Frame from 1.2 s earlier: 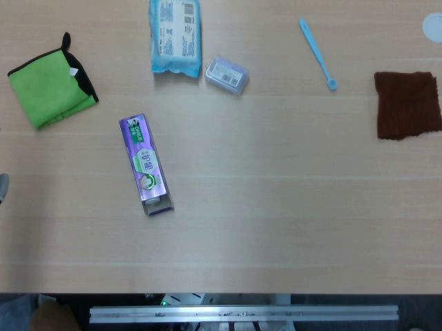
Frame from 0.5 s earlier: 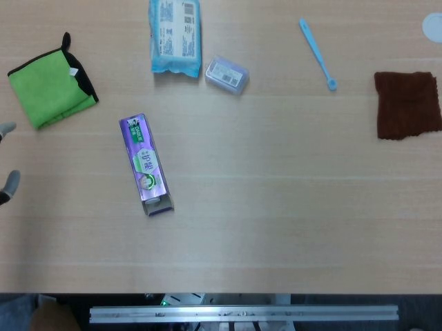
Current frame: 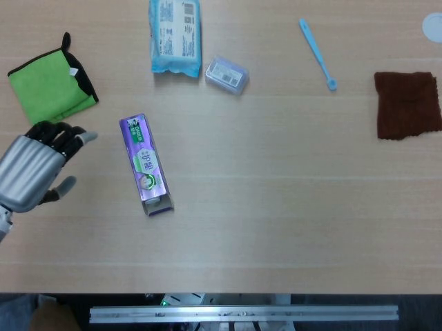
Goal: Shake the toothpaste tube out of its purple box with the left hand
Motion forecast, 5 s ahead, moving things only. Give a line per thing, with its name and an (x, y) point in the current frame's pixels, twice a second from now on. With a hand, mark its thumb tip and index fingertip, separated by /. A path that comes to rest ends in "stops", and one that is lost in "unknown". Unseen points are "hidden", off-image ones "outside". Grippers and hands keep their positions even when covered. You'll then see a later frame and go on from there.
purple toothpaste box: (145, 164) (145, 164) (145, 164) (145, 164) (145, 164) (146, 164) (147, 163) (142, 165) (137, 168) (145, 160) (159, 135)
toothpaste tube with white cap: (145, 168) (145, 168) (145, 168) (145, 168) (145, 168) (146, 166) (146, 164) (141, 167) (136, 171) (145, 164) (161, 142)
left robot hand: (73, 179)/(96, 134) (100, 176)/(140, 140) (115, 166)/(158, 140) (125, 156)/(162, 136) (124, 153)/(157, 130) (109, 158)/(142, 127) (99, 167)/(138, 130) (113, 170)/(147, 140) (117, 172)/(144, 149) (126, 166)/(153, 142) (141, 145)/(168, 121)

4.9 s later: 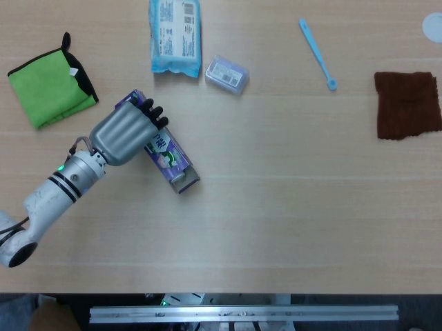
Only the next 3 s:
purple toothpaste box: (157, 141) (164, 118) (162, 103) (155, 114) (145, 156) (147, 165) (147, 165)
toothpaste tube with white cap: (157, 147) (174, 137) (215, 175) (224, 183) stops
left robot hand: (137, 148)/(164, 126) (150, 135)/(175, 111) (152, 123)/(178, 99) (144, 130)/(169, 108) (129, 162)/(154, 141) (126, 167)/(153, 133) (93, 152)/(110, 100)

